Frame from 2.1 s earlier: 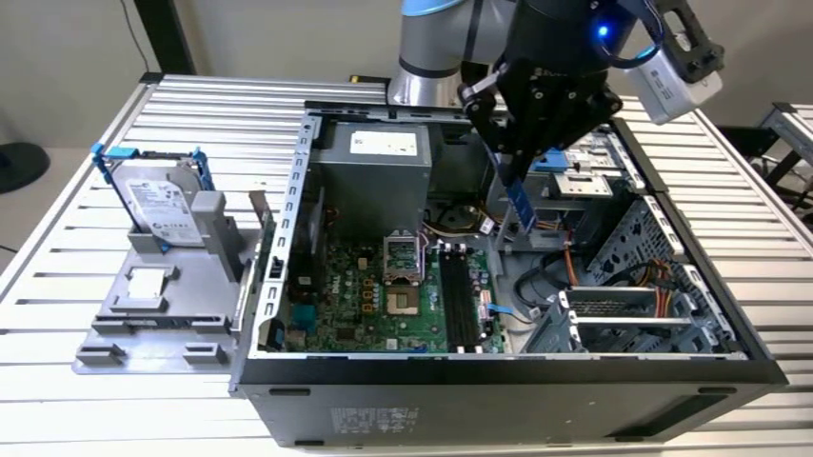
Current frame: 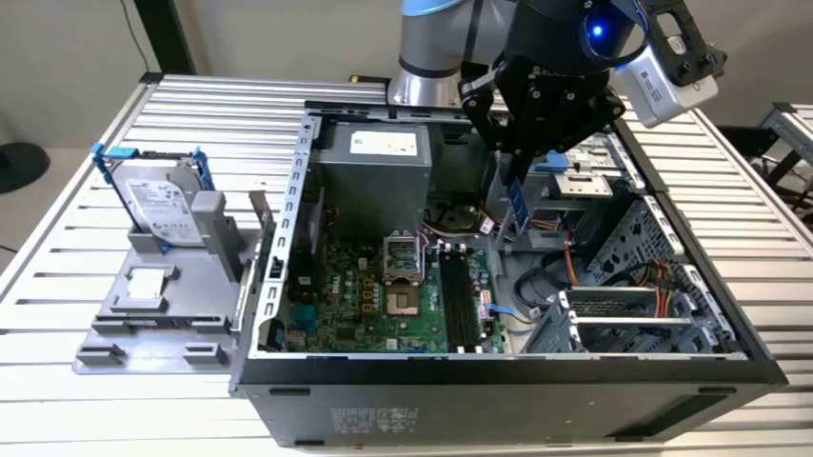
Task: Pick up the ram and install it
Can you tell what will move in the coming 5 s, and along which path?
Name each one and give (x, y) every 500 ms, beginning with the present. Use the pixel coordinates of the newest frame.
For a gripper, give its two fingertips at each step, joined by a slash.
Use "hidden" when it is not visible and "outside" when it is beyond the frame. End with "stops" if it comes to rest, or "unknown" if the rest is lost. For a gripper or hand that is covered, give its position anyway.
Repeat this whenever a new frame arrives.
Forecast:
RAM stick: (509, 182) (510, 184) (511, 187) (512, 189) (513, 192) (513, 192) (513, 193) (510, 198) (508, 203) (506, 209) (503, 214)
gripper: (510, 178)/(510, 178) (510, 179)/(510, 179) (514, 182)/(514, 182) (517, 187)/(517, 187) (516, 189)/(516, 189) (516, 189)/(516, 189) (516, 189)/(516, 189) (514, 193)/(514, 193) (512, 200)/(512, 200) (509, 206)/(509, 206) (507, 213)/(507, 213)

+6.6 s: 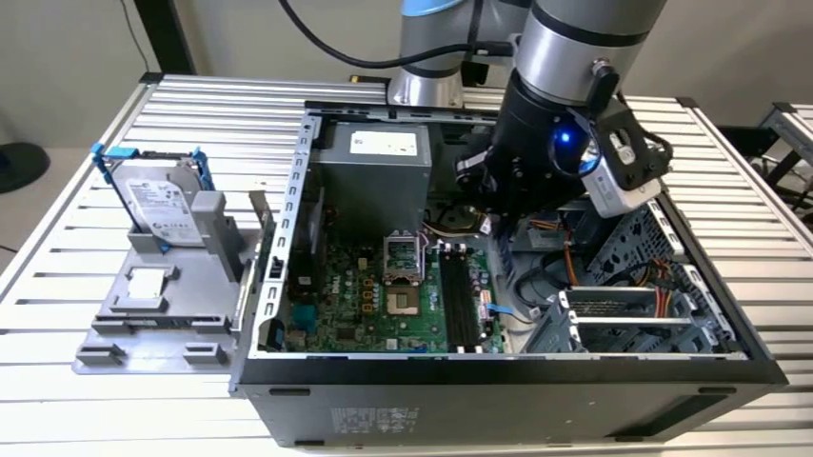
RAM stick: (495, 231) (494, 235) (492, 240) (491, 244) (489, 249) (487, 254) (484, 260) (482, 267) (479, 274) (476, 281) (475, 287)
gripper: (500, 231)/(500, 231) (497, 237)/(497, 237) (496, 241)/(496, 241) (495, 244)/(495, 244) (493, 249)/(493, 249) (491, 254)/(491, 254) (486, 259)/(486, 259) (482, 264)/(482, 264) (480, 271)/(480, 271) (479, 277)/(479, 277) (478, 283)/(478, 283)

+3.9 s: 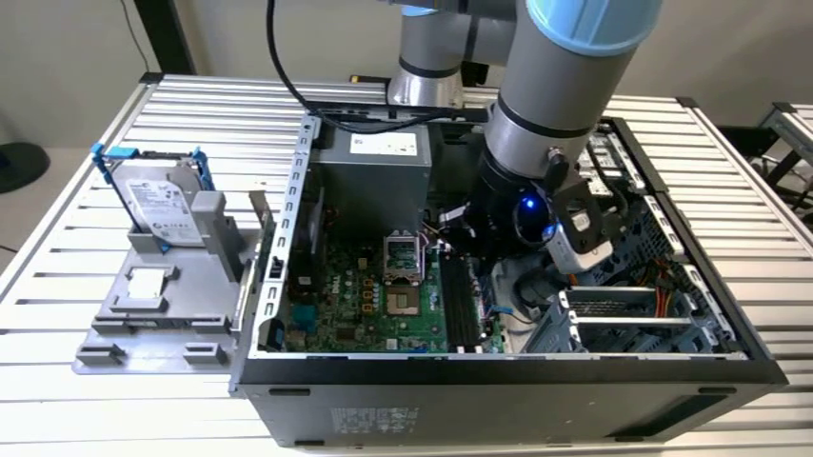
RAM stick: (479, 273) (477, 279) (475, 286) (474, 291) (476, 294) stops
gripper: (481, 270)/(481, 270) (479, 276)/(479, 276) (478, 282)/(478, 282) (474, 287)/(474, 287) (476, 290)/(476, 290) (480, 290)/(480, 290) (479, 290)/(479, 290) stops

